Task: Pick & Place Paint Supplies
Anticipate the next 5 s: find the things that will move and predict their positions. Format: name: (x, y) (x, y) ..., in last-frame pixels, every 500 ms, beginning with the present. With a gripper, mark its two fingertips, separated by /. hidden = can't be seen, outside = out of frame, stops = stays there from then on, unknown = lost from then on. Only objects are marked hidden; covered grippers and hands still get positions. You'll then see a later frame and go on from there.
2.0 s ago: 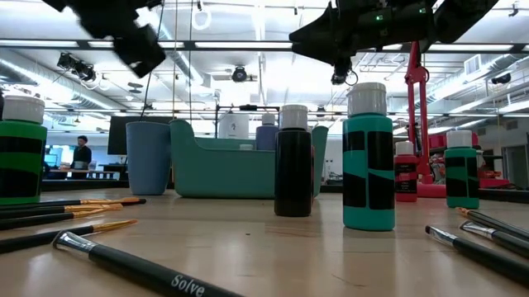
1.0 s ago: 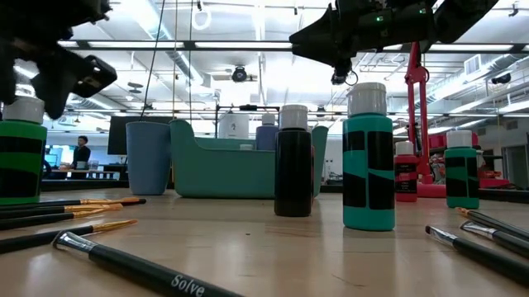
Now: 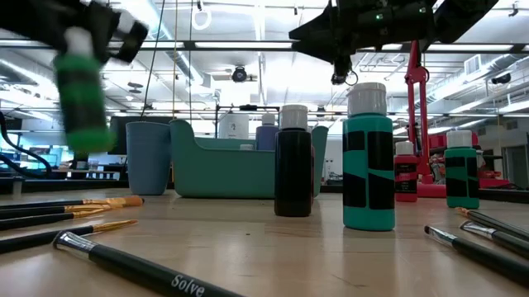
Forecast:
green paint bottle: (83, 92) (171, 116) (245, 144) hidden hidden hidden (241, 168) hidden hidden hidden hidden
robot's left gripper: (112, 53)/(75, 42) (218, 66)/(209, 68) (254, 130)/(251, 132) (255, 145)/(254, 146) (252, 150)/(251, 151) (257, 144)/(257, 146) (252, 136)/(253, 141) (250, 126)/(251, 129) (244, 114)/(244, 114) (201, 41)/(199, 35) (186, 55)/(180, 50)
robot's right gripper: (288, 35)/(290, 46) (288, 33)/(290, 44) (288, 33)/(290, 43) (288, 34)/(290, 45) (288, 34)/(290, 44) (288, 34)/(290, 44) (288, 34)/(290, 45) (288, 35)/(290, 45) (292, 34)/(289, 44) (291, 87)/(284, 98) (283, 122)/(278, 129)

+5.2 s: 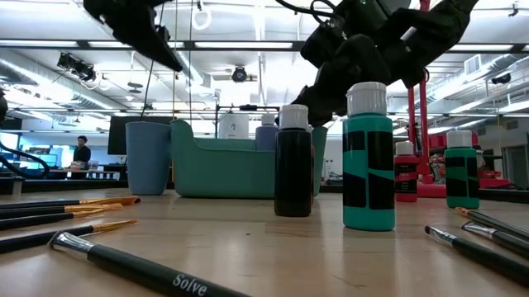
pink paint bottle: (301, 166) (301, 166) hidden hidden (300, 166) (301, 166) (301, 166) (287, 141) (276, 114) (296, 137) (302, 149)
robot's left gripper: (180, 72)/(174, 68) (169, 105)/(163, 105) (178, 98)/(173, 99) stops
robot's right gripper: (284, 119)/(278, 125) (301, 97)/(297, 103) (296, 125)/(295, 131) (295, 123)/(292, 130) (290, 119)/(287, 123) (290, 120)/(286, 126) (290, 133)/(286, 138) (273, 96)/(269, 101) (275, 79)/(278, 79) (289, 106)/(291, 106) (294, 121)/(298, 122)

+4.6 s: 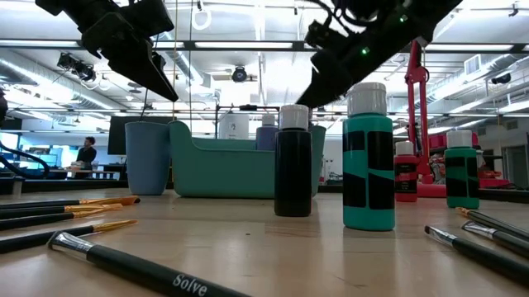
pink paint bottle: (300, 141) (303, 151) hidden hidden hidden hidden hidden hidden hidden hidden (295, 167)
black paint bottle: (293, 162) (293, 162) (293, 162) (293, 162) (293, 162) (293, 162) (293, 162) (293, 162) (293, 162) (288, 139) (273, 98)
robot's left gripper: (176, 99)/(171, 96) (176, 99)/(171, 96) (176, 99)/(171, 96) (176, 99)/(171, 96) (212, 96)/(210, 96) (214, 111)/(212, 110) (240, 47)/(229, 31) (299, 102)/(288, 90) (304, 125)/(292, 115) (302, 113)/(294, 106) (271, 72)/(270, 69)
robot's right gripper: (293, 114)/(296, 114) (294, 124)/(297, 125) (295, 135)/(300, 136) (293, 134)/(300, 136) (292, 133)/(297, 135) (293, 87)/(297, 91) (306, 57)/(303, 69) stops

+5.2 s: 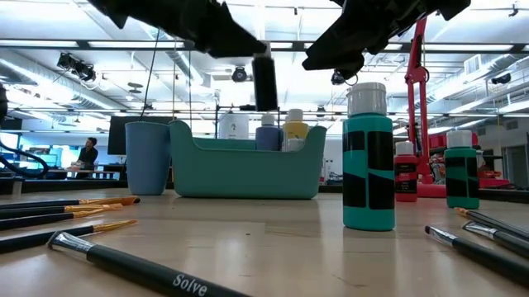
black paint bottle: (264, 78) (269, 135) (269, 162) (264, 169) stops
robot's left gripper: (263, 52)/(264, 49) (270, 122)/(273, 122) (270, 145)/(274, 145) (270, 143)/(275, 144) (269, 130)/(273, 129) (253, 83)/(254, 78) (215, 44)/(212, 33) (212, 41)/(208, 31) (209, 51)/(204, 41) (209, 51)/(204, 41) (214, 45)/(210, 36)
robot's right gripper: (308, 57)/(304, 68) (307, 57)/(303, 67) (308, 58)/(303, 67) (308, 58)/(303, 67) (308, 58)/(303, 68) (303, 44)/(293, 63) (333, 61)/(300, 78) (331, 70)/(302, 85) (360, 75)/(332, 87) (305, 14)/(287, 29) (308, 6)/(286, 28)

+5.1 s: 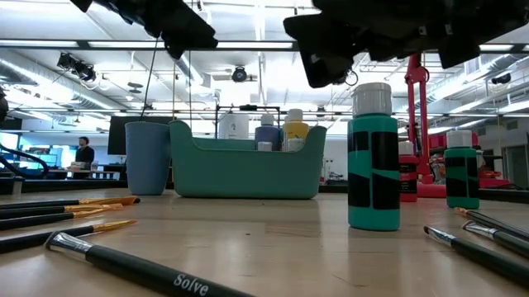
teal paint bottle: (374, 158) (374, 158) (374, 158) (363, 157) (323, 143) (284, 129) (270, 134) (274, 152) (277, 167) stops
robot's left gripper: (217, 43)/(214, 33) (219, 40)/(216, 30) (219, 40)/(216, 30) (219, 39)/(216, 30) (220, 39)/(217, 30) (219, 36)/(215, 27) (215, 42)/(211, 33) (213, 45)/(209, 36) (213, 44)/(208, 36) (212, 47)/(207, 38) (215, 65)/(211, 58)
robot's right gripper: (318, 1)/(290, 28) (344, 72)/(307, 88) (366, 102)/(328, 112) (344, 99)/(324, 106) (243, 29)/(249, 34) (264, 86)/(273, 88) (264, 122)/(272, 121) (259, 136)/(269, 136) (257, 136)/(268, 136) (251, 84)/(262, 84) (314, 73)/(321, 75)

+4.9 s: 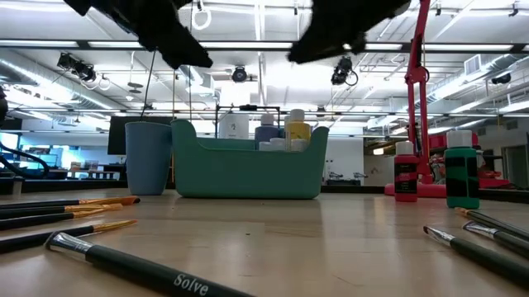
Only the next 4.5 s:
red paint bottle: (405, 172) (405, 172) (405, 172) (405, 172) (396, 167) (341, 144) (283, 101) (249, 92) (262, 151) (268, 162)
robot's left gripper: (212, 62)/(207, 55) (220, 66)/(216, 59) (221, 65)/(217, 58) (221, 65)/(217, 58) (221, 65)/(217, 58) (221, 65)/(217, 58) (220, 67)/(215, 60) (224, 58)/(220, 50) (221, 54)/(214, 46) (219, 57)/(212, 49)
robot's right gripper: (292, 62)/(300, 65) (386, 119)/(395, 117) (393, 131)/(408, 130) (393, 148)/(410, 145) (400, 156)/(411, 154) (365, 149)/(372, 151) (282, 48)/(286, 59) (252, 88)/(259, 92) (264, 135)/(271, 136) (268, 146)/(274, 146)

